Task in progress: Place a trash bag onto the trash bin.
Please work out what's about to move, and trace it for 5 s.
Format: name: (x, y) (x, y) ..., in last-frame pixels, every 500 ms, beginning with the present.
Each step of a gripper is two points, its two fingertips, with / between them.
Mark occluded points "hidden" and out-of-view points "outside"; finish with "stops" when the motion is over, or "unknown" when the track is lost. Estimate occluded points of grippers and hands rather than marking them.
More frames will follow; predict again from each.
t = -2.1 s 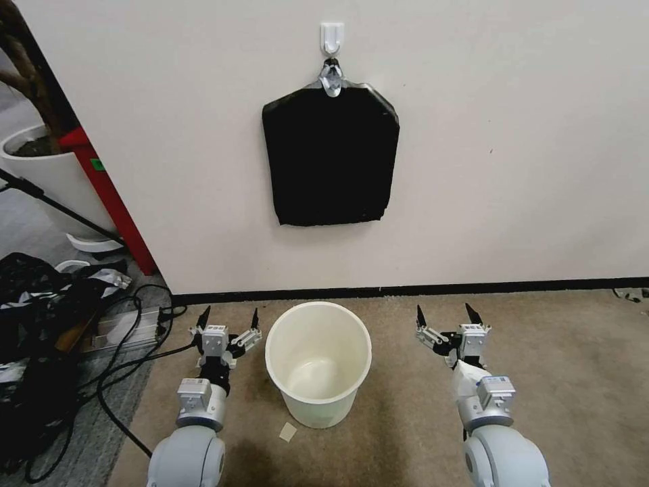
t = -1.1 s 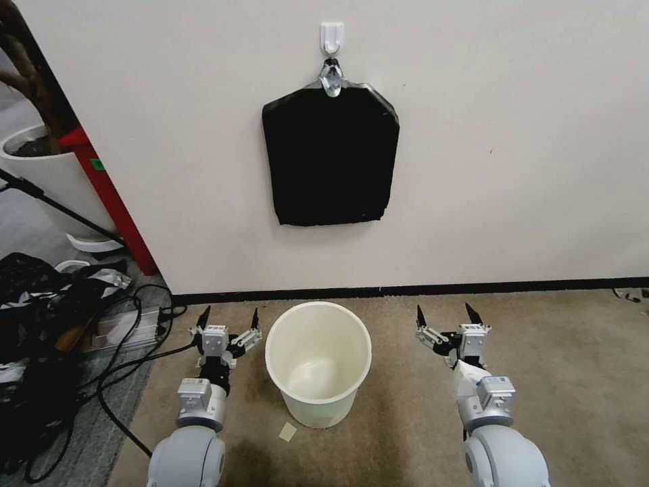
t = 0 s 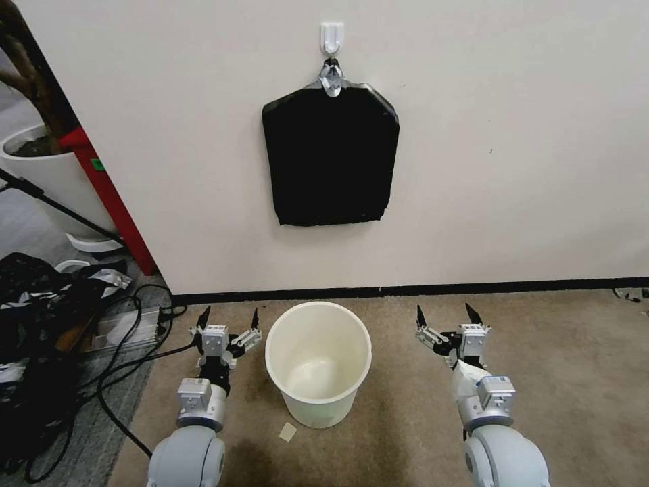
robot's left gripper: (211, 308)/(257, 310) (211, 308)/(257, 310) (210, 305)/(256, 306) (208, 273)/(251, 266) (213, 237)/(261, 237) (201, 257)/(250, 254) (181, 266)/(233, 262) (177, 268)/(230, 264) (179, 272)/(231, 268) (182, 277)/(233, 273) (184, 278)/(235, 274)
robot's right gripper: (466, 305)/(419, 307) (466, 305)/(419, 307) (470, 305)/(422, 305) (515, 311)/(464, 297) (512, 253)/(456, 253) (426, 203)/(393, 196) (344, 109)/(334, 78) (336, 98)/(326, 64) (331, 83)/(322, 59) (329, 74)/(328, 71) (333, 88)/(333, 88)

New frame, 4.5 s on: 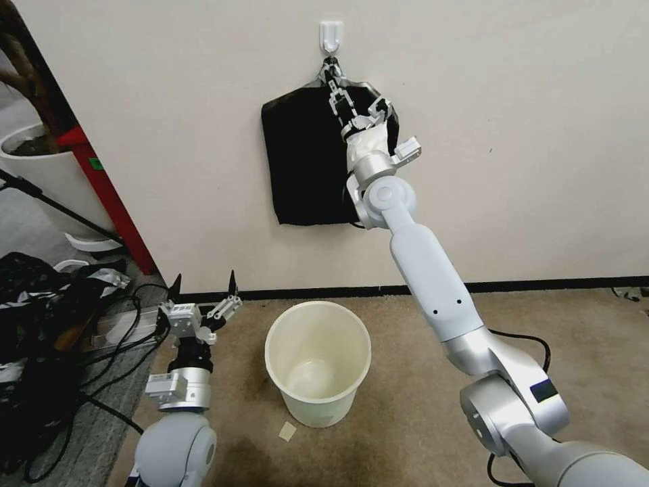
robot's right gripper: (329, 74)/(328, 71) (333, 88)/(333, 88) (343, 153)/(343, 153) (335, 104)/(332, 90) (329, 99)/(321, 70) (328, 92)/(320, 62) (329, 82)/(322, 57) (330, 73)/(327, 64) (332, 65)/(332, 65) (332, 95)/(332, 95) (327, 192)/(327, 193)

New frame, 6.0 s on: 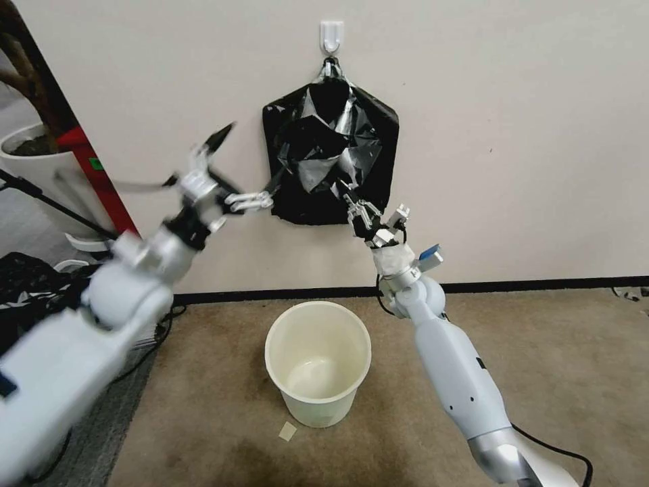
black plastic trash bag: (331, 151) (331, 151) (331, 151) (331, 152) (332, 152) (333, 152) (332, 152) (332, 152) (332, 153) (332, 166) (329, 198)
robot's left gripper: (243, 124)/(293, 165) (298, 132)/(324, 180) (302, 141)/(320, 168) (307, 150)/(311, 154) (311, 164)/(311, 165) (321, 164)/(321, 164) (316, 162)/(316, 163) (312, 166)/(313, 166) (311, 165)/(311, 166) (302, 166)/(303, 166) (270, 194)/(270, 194)
robot's right gripper: (338, 180)/(338, 180) (333, 181)/(333, 181) (335, 179)/(335, 179) (337, 178)/(336, 178) (405, 138)/(377, 147) (391, 126)/(358, 168) (365, 113)/(345, 161) (366, 136)/(351, 178) (372, 155)/(366, 172) (373, 177)/(373, 177) (369, 209)/(368, 209)

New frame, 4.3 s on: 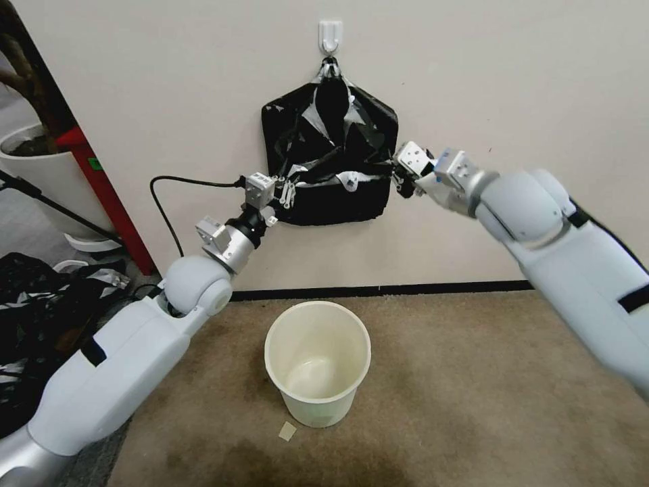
black plastic trash bag: (333, 153) (330, 185) (328, 217) (324, 262) (321, 309) (326, 334) (327, 334) (315, 363) (315, 371) (318, 365) (314, 377)
robot's left gripper: (306, 162)/(306, 163) (290, 186)/(290, 186) (261, 189)/(261, 189) (270, 243)/(270, 243) (274, 278)/(274, 278) (292, 314)/(292, 314) (277, 333)/(277, 333) (259, 371)/(260, 371) (257, 367)/(258, 367) (266, 372)/(266, 372) (244, 374)/(261, 378)
robot's right gripper: (379, 161)/(379, 162) (363, 204)/(363, 204) (375, 216)/(375, 216) (363, 267)/(363, 267) (354, 306)/(354, 306) (355, 330)/(355, 330) (380, 361)/(379, 361) (370, 402)/(370, 402) (369, 393)/(369, 393) (372, 394)/(372, 394) (386, 418)/(363, 421)

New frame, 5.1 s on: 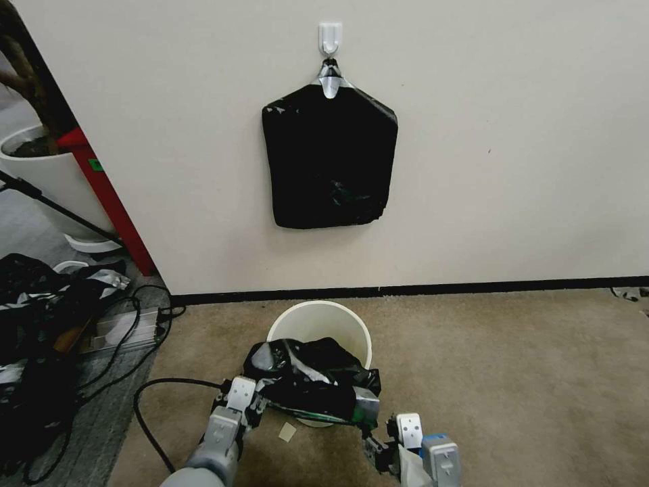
black plastic trash bag: (313, 380) (318, 384) (317, 384) (317, 384) (317, 384) (317, 384) (311, 367) (342, 322) (344, 325) (346, 328) (347, 328)
white trash bin: (318, 362) (318, 362) (318, 362) (318, 362) (318, 362) (318, 362) (331, 352) (361, 332) (364, 335) (367, 339) (368, 340)
robot's left gripper: (240, 378)/(263, 385) (230, 371)/(276, 388) (256, 345)/(291, 370) (268, 349)/(287, 386) (258, 326)/(268, 371) (249, 316)/(256, 362) (231, 279)/(253, 310) (228, 282)/(253, 311) (233, 286)/(259, 316) (239, 288)/(264, 319) (233, 286)/(259, 316)
robot's right gripper: (391, 423)/(362, 427) (400, 378)/(350, 386) (389, 328)/(346, 332) (384, 327)/(346, 329) (375, 322)/(342, 327) (367, 327)/(353, 328) (375, 329)/(372, 328) (403, 337)/(401, 335) (411, 354)/(405, 348) (418, 323)/(387, 311) (399, 322)/(360, 321)

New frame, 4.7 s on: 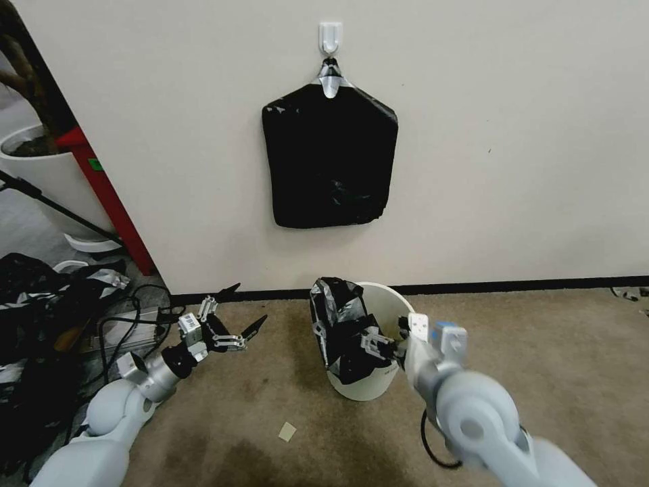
robot's left gripper: (240, 286)/(265, 317) (234, 285)/(260, 315) (240, 286)/(266, 316) (239, 286)/(265, 316) (241, 287)/(267, 317) (246, 285)/(273, 313) (281, 309)/(317, 321) (297, 316)/(334, 318) (310, 324)/(336, 326) (312, 325)/(345, 329) (320, 327)/(332, 329)
robot's right gripper: (401, 334)/(361, 330) (396, 315)/(363, 314) (396, 320)/(364, 318) (382, 332)/(358, 328) (373, 328)/(369, 328) (361, 312)/(361, 312) (349, 313)/(349, 313) stops

